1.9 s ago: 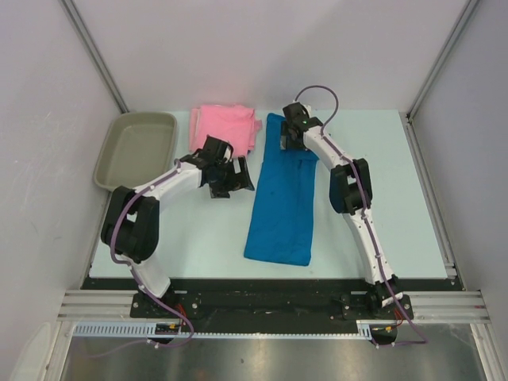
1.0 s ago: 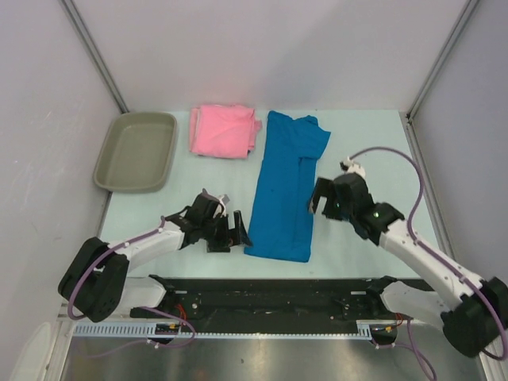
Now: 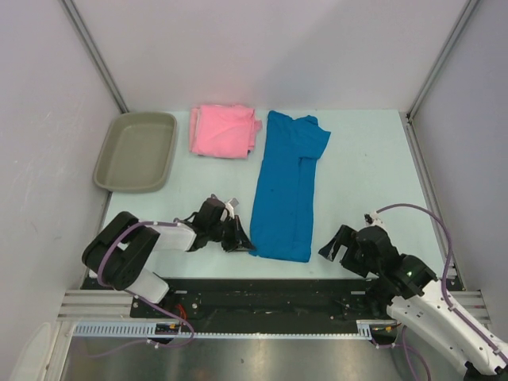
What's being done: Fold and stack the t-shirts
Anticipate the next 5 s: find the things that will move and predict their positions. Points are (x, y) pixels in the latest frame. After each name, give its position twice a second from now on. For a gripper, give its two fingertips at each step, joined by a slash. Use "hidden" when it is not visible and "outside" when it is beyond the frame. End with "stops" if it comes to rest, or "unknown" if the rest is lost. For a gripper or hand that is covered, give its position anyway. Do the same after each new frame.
blue t-shirt: (286, 187) (286, 187) (286, 187) (285, 188) (286, 199) (288, 194) (289, 185) (289, 182) (289, 178) (289, 174) (289, 173)
robot's left gripper: (254, 249)/(254, 249) (252, 250)/(252, 250) (251, 252)/(251, 252) (251, 252)/(251, 252) (249, 266)/(249, 266) (265, 249)/(265, 249) (263, 232)/(263, 232) (265, 204)/(265, 204) (263, 194)/(263, 194) (265, 181)/(265, 181) (250, 166)/(267, 154)
robot's right gripper: (320, 252)/(342, 263) (310, 257)/(327, 267) (301, 253)/(312, 261) (301, 259)/(301, 259) (309, 272)/(309, 272) (309, 259)/(309, 259) (323, 231)/(323, 231) (312, 221)/(312, 221) (311, 200)/(311, 200) (312, 189)/(312, 189) (306, 151)/(321, 166)

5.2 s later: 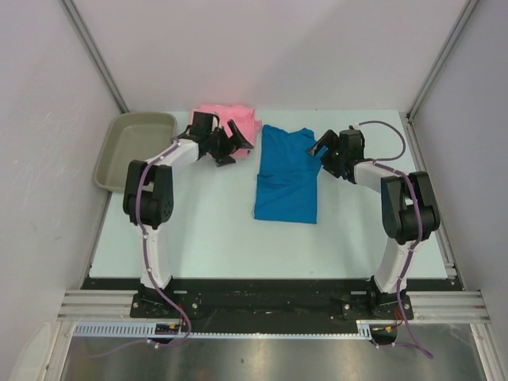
blue t-shirt: (289, 173) (289, 173) (289, 173) (289, 173) (289, 173) (289, 174) (285, 194) (282, 214) (281, 204) (279, 200) (280, 200)
robot's left gripper: (237, 161)/(253, 148) (242, 224)/(261, 214) (251, 219)/(268, 210) (261, 215)/(262, 215) (262, 216)/(262, 216) (262, 216)/(262, 216) (261, 243)/(261, 243) (254, 258)/(254, 258) (261, 220)/(261, 220) (256, 199)/(256, 199) (262, 185)/(262, 185)
robot's right gripper: (307, 151)/(324, 165) (306, 194)/(330, 202) (318, 212)/(341, 221) (320, 212)/(342, 221) (310, 208)/(327, 218) (307, 216)/(311, 219) (311, 235)/(311, 235) (308, 256)/(308, 256) (310, 216)/(310, 216) (307, 198)/(307, 198) (304, 183)/(304, 183)

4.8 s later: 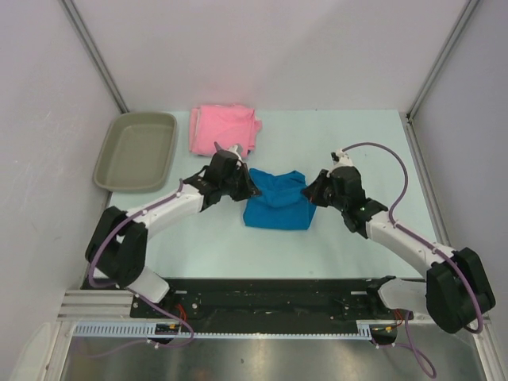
blue t-shirt: (279, 201) (281, 198) (280, 195) (280, 194) (280, 194) (280, 194) (281, 195) (285, 203) (291, 214) (292, 219) (293, 222)
robot's left gripper: (260, 192)/(260, 192) (261, 179)/(261, 179) (237, 166)/(257, 156) (214, 224)/(235, 214) (210, 230)/(229, 220) (207, 233)/(227, 222) (206, 229)/(226, 217) (223, 244)/(237, 231) (238, 253)/(247, 238) (252, 250)/(261, 233) (267, 241)/(274, 224)
robot's right gripper: (304, 190)/(304, 190) (302, 178)/(302, 178) (293, 155)/(318, 156) (270, 214)/(289, 192) (283, 243)/(289, 218) (276, 225)/(280, 205) (279, 213)/(279, 213) (288, 222)/(288, 221) (291, 230)/(291, 230) (294, 236)/(294, 235) (294, 238)/(294, 238)

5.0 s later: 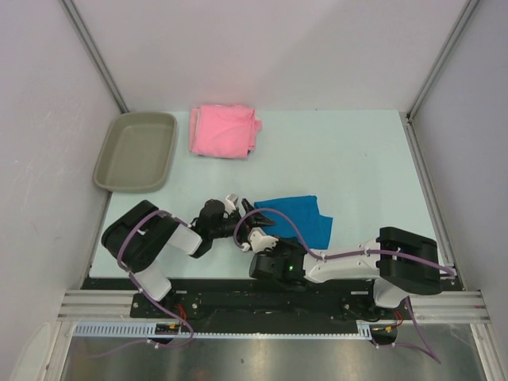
blue t-shirt: (293, 222) (294, 227) (295, 230) (294, 201) (275, 167) (258, 136) (246, 119) (234, 120) (222, 126) (219, 129) (219, 129)
robot's left gripper: (268, 241)/(276, 223) (273, 237)/(282, 220) (280, 233)/(281, 233) (286, 195)/(287, 194) (280, 150)/(281, 150) (259, 129)/(259, 129) (245, 109)/(246, 108) (223, 110)/(223, 109) (209, 125)/(216, 110) (174, 149)/(189, 133) (163, 177)/(183, 159)
robot's right gripper: (294, 238)/(294, 238) (293, 241)/(293, 241) (292, 244)/(293, 243) (288, 247)/(313, 232) (300, 233)/(330, 231) (284, 246)/(312, 242) (281, 247)/(309, 243) (278, 249)/(305, 244) (276, 251)/(303, 245) (276, 250)/(303, 245) (293, 219)/(321, 220)

